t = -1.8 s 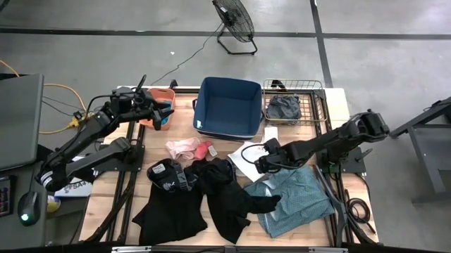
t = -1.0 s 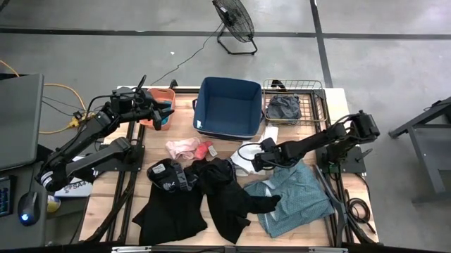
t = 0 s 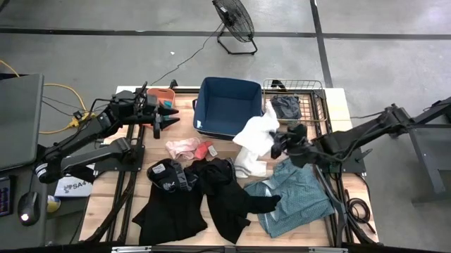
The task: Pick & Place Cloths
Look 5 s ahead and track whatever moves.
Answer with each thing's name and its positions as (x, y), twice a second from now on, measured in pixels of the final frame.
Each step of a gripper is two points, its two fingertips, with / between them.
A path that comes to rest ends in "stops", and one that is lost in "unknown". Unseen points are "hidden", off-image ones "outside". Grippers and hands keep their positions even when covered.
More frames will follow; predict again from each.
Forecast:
white undergarment: (258, 131) (278, 104) (290, 98) (291, 102) stops
white striped sock: (249, 160) (249, 160) (249, 160) (249, 160) (249, 160) (249, 160) (249, 160) (249, 160) (249, 161) (247, 160) (240, 149)
robot's right gripper: (271, 131)/(271, 131) (289, 105)/(289, 105) (303, 98)/(303, 98) (297, 103)/(298, 103) (293, 104)/(296, 104) (284, 106)/(293, 106) (265, 138)/(272, 132) (255, 164)/(259, 156) (249, 167)/(253, 160) (252, 169)/(252, 169) (245, 158)/(245, 158)

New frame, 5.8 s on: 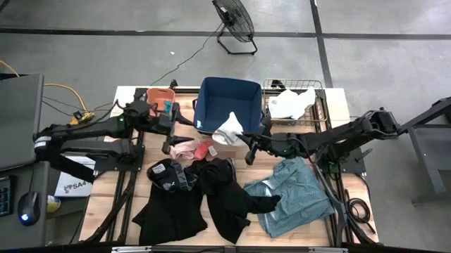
white striped sock: (229, 131) (217, 136) (210, 140) (209, 141) (206, 135) (179, 104) (166, 103) (160, 106) (158, 113) stops
robot's left gripper: (197, 126)/(195, 139) (211, 127)/(208, 144) (212, 132)/(209, 148) (210, 140)/(210, 141) (207, 135)/(207, 136) (176, 102)/(177, 102) (157, 97)/(157, 98) (154, 101)/(155, 101) (155, 102)/(161, 105) (155, 100)/(163, 104) (153, 107)/(153, 107)
robot's right gripper: (237, 135)/(237, 134) (224, 138)/(225, 138) (214, 143)/(214, 142) (214, 143)/(214, 143) (215, 148)/(217, 138) (219, 147)/(223, 135) stops

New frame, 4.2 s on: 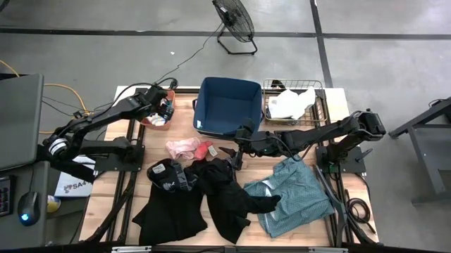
robot's left gripper: (155, 102)/(163, 106) (151, 105)/(156, 107) (155, 110)/(155, 110) (162, 117)/(162, 117) (164, 113)/(164, 114) (170, 138)/(170, 138) (163, 172)/(163, 172) (169, 178)/(167, 182) (177, 166)/(173, 181) (179, 170)/(177, 181) (178, 172)/(178, 173)
robot's right gripper: (220, 148)/(224, 136) (220, 148)/(224, 136) (220, 148)/(225, 136) (221, 148)/(225, 137) (221, 148)/(225, 137) (227, 152)/(231, 140) (240, 162)/(245, 150) (243, 166)/(247, 155) stops

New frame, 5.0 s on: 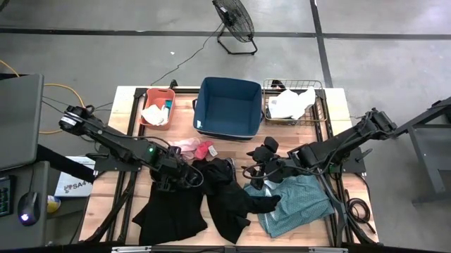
black underwear with gray waistband: (173, 176) (185, 160) (200, 144) (213, 131) (217, 131) (218, 134) (229, 126) (266, 100) (282, 100) (285, 105) (286, 106)
robot's left gripper: (178, 172)/(178, 173) (191, 147)/(191, 147) (200, 126)/(200, 126) (209, 115)/(209, 115) (220, 119)/(220, 119) (222, 121)/(222, 122) (204, 99)/(207, 116) (183, 99)/(187, 117) (183, 104)/(187, 122) (185, 109)/(189, 126) (179, 112)/(184, 128)
robot's right gripper: (242, 166)/(247, 155) (242, 161)/(247, 150) (230, 149)/(235, 137) (219, 137)/(223, 123) (212, 136)/(214, 122) (213, 135)/(213, 134) (228, 118)/(228, 118) (264, 92)/(264, 92) (291, 87)/(291, 87) (300, 92)/(300, 92) (289, 96)/(289, 96)

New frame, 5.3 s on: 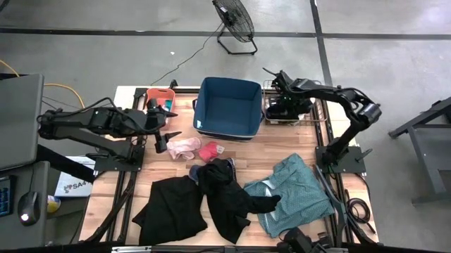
robot's right gripper: (284, 103)/(284, 103) (279, 100)/(283, 100) (279, 93)/(291, 94) (274, 117)/(283, 114) (279, 152)/(286, 145) (287, 179)/(290, 169) (296, 194)/(296, 181) (299, 195)/(294, 181) (296, 199)/(292, 185) (295, 197)/(293, 191) (295, 197)/(294, 195)

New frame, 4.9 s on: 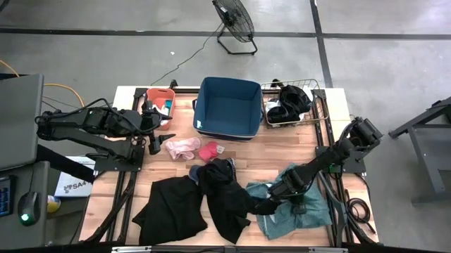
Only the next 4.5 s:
teal patterned shorts: (290, 202) (273, 190) (263, 164) (251, 157) (279, 166) (290, 165) (261, 140) (228, 103) (225, 103) (225, 108)
robot's right gripper: (296, 199)/(296, 197) (280, 183)/(281, 182) (274, 163)/(274, 161) (270, 155)/(270, 153) (291, 156)/(290, 153) (307, 152)/(307, 150) (268, 124)/(268, 121) (240, 94)/(241, 92) (234, 93)/(235, 92) (234, 104)/(235, 103)

